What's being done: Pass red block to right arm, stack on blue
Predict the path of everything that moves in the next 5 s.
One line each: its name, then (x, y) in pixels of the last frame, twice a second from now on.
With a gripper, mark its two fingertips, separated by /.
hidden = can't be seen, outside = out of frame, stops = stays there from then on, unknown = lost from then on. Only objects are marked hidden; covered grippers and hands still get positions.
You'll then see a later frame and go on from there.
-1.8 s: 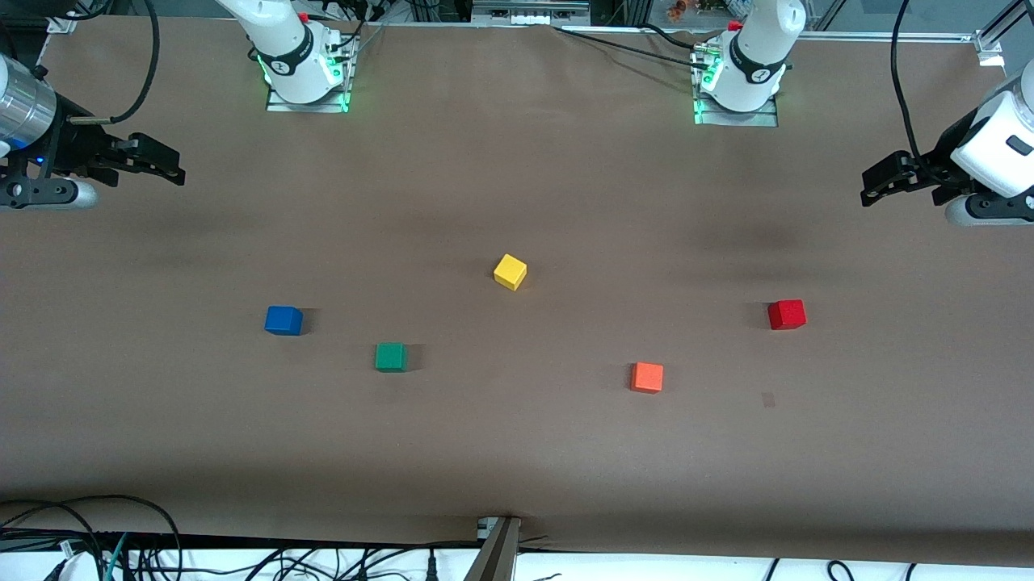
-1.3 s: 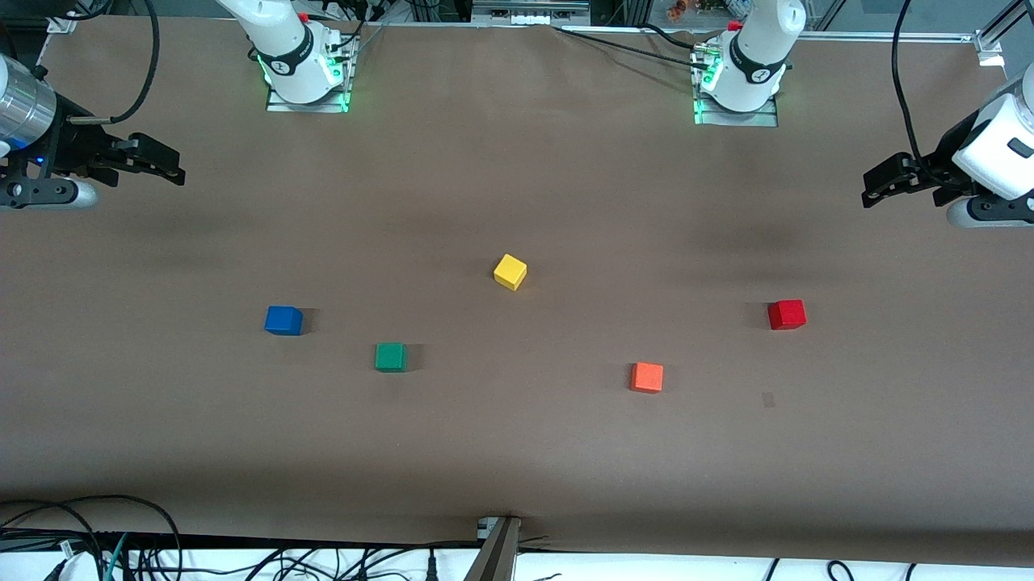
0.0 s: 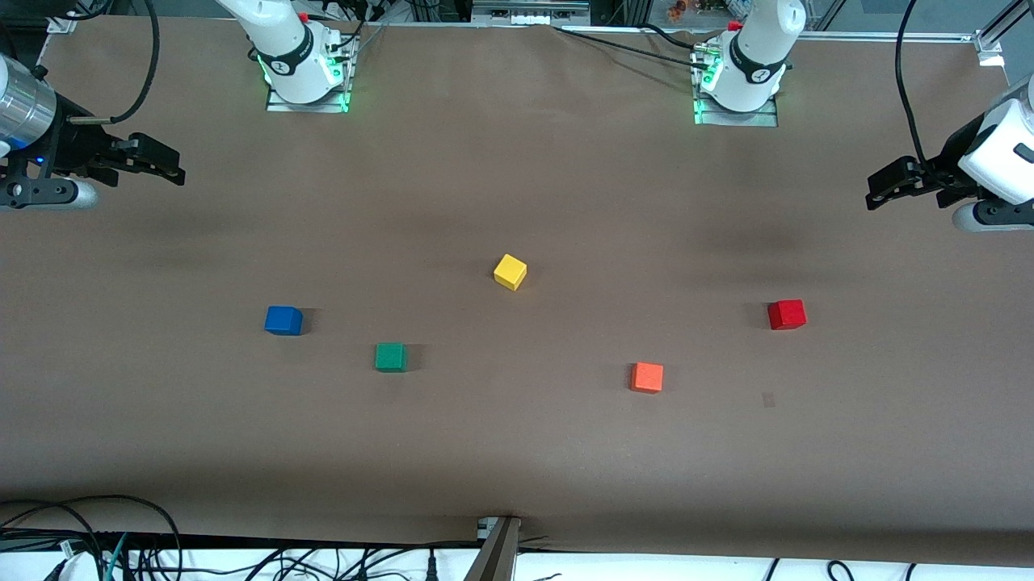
robot's left gripper: (871, 202)/(936, 200) (871, 202)/(936, 200) (871, 202)/(936, 200) (873, 206)/(938, 204) (881, 203)/(948, 201) (880, 197)/(947, 194) (903, 193)/(975, 196) (960, 194)/(1032, 211) (1004, 227)/outside (991, 260)/(1023, 305) (947, 279)/(964, 326)

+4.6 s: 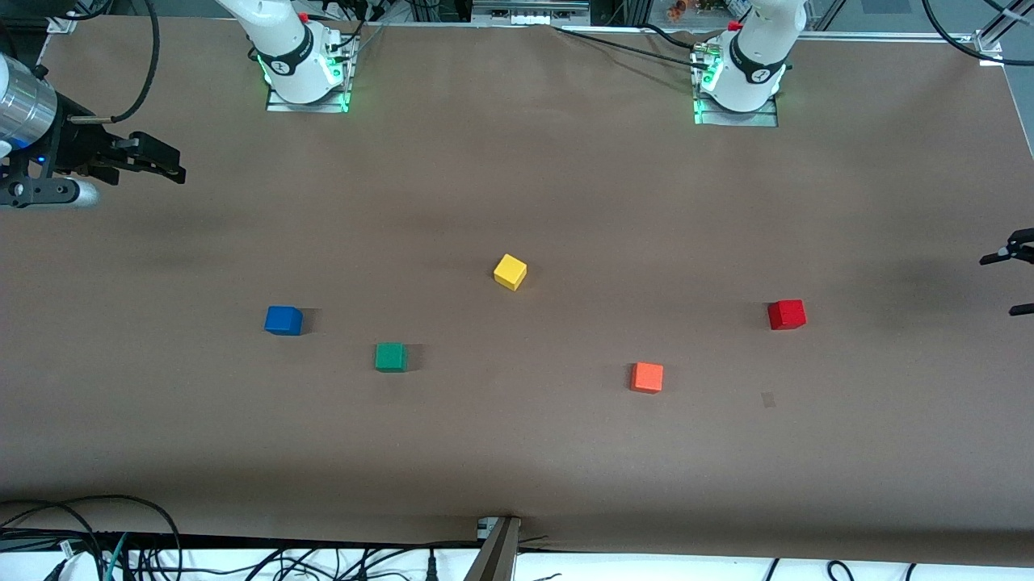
red block: (787, 315) (787, 315) (787, 315) (787, 315) (787, 315) (787, 317) (782, 321) (750, 322) (667, 314) (560, 292) (458, 263)
robot's left gripper: (981, 265)/(1008, 311) (934, 283)/(949, 330) (888, 292)/(896, 337) (842, 292)/(845, 335) (807, 297)/(808, 339) (789, 301)/(790, 340) (782, 311)/(783, 335) (751, 310)/(749, 336) (672, 302)/(663, 332) (563, 275)/(551, 307) (458, 243)/(447, 276)
robot's right gripper: (120, 179)/(180, 177) (120, 178)/(180, 177) (120, 178)/(180, 177) (120, 178)/(180, 177) (120, 178)/(180, 177) (120, 178)/(180, 177) (120, 178)/(180, 177) (120, 178)/(180, 177) (138, 180)/(196, 178) (232, 207)/(267, 202) (316, 236)/(326, 236)

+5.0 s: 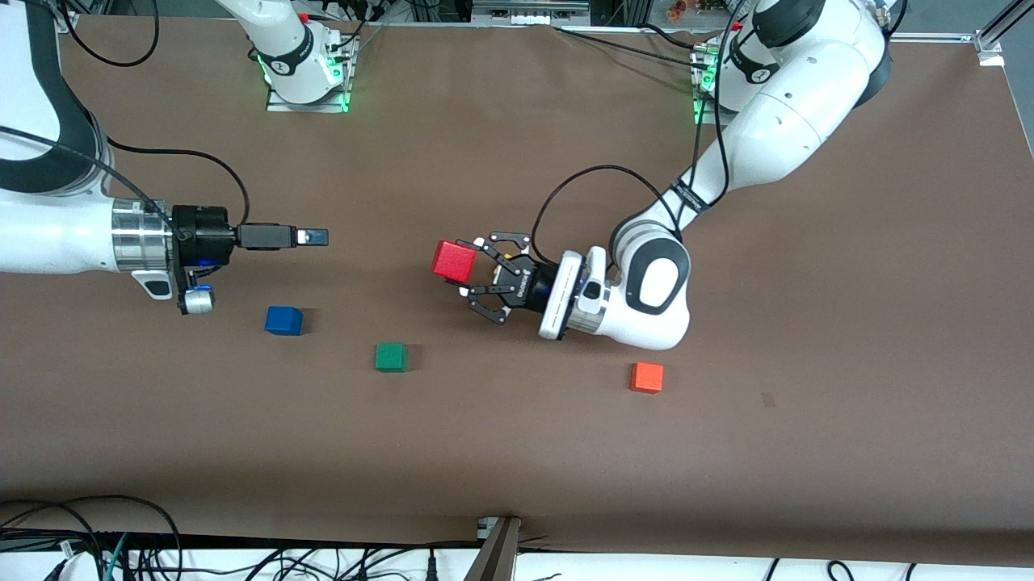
red block: (454, 261) (431, 253) (426, 252) (426, 252) (427, 253) (425, 255) (430, 257) (415, 255) (358, 266) (291, 285) (258, 305)
robot's left gripper: (456, 243)/(446, 276) (432, 234)/(423, 267) (426, 232)/(417, 265) (426, 232)/(417, 265) (427, 234)/(418, 267) (426, 235)/(418, 268) (437, 235)/(426, 292) (499, 269)/(488, 326) (653, 295)/(640, 351) (794, 259)/(789, 318) (872, 225)/(892, 284)
robot's right gripper: (317, 237)/(327, 237) (349, 246)/(352, 256) (397, 237)/(407, 247) (411, 242)/(424, 253) (422, 245)/(432, 252) (422, 246)/(431, 253) (423, 245)/(432, 251) (407, 247)/(421, 250) (353, 259)/(376, 258) (260, 281)/(288, 279) (239, 304)/(267, 303)

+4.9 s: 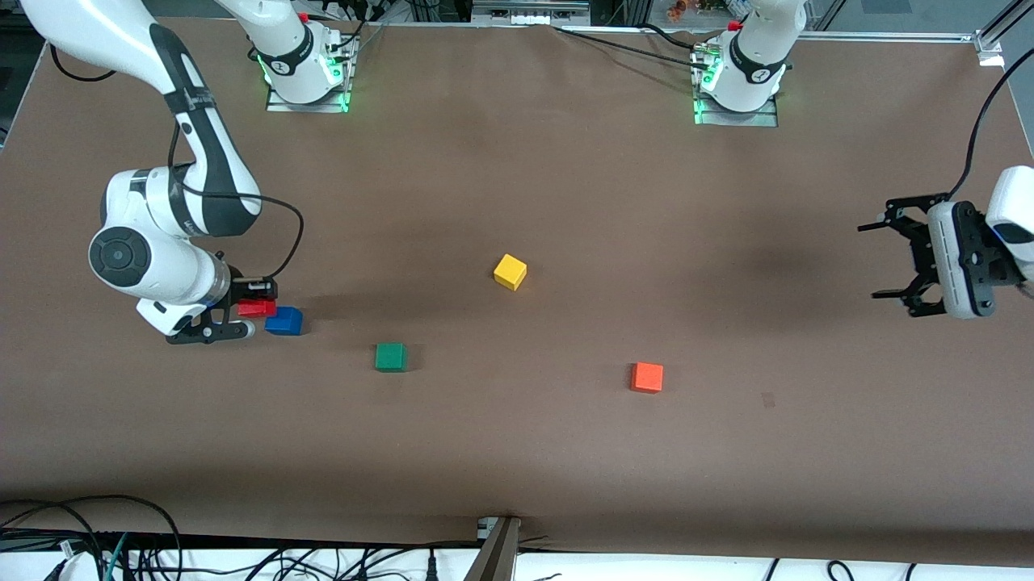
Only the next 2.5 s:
robot's left gripper: (863, 231)/(876, 292) (843, 188)/(883, 242) (794, 144)/(854, 179) (864, 187)/(932, 211) (862, 182)/(929, 204) (859, 186)/(927, 199)
robot's right gripper: (241, 298)/(268, 296) (246, 309)/(273, 308) (250, 310)/(276, 309) (243, 312)/(284, 309) (195, 294)/(247, 291) (111, 214)/(176, 213)

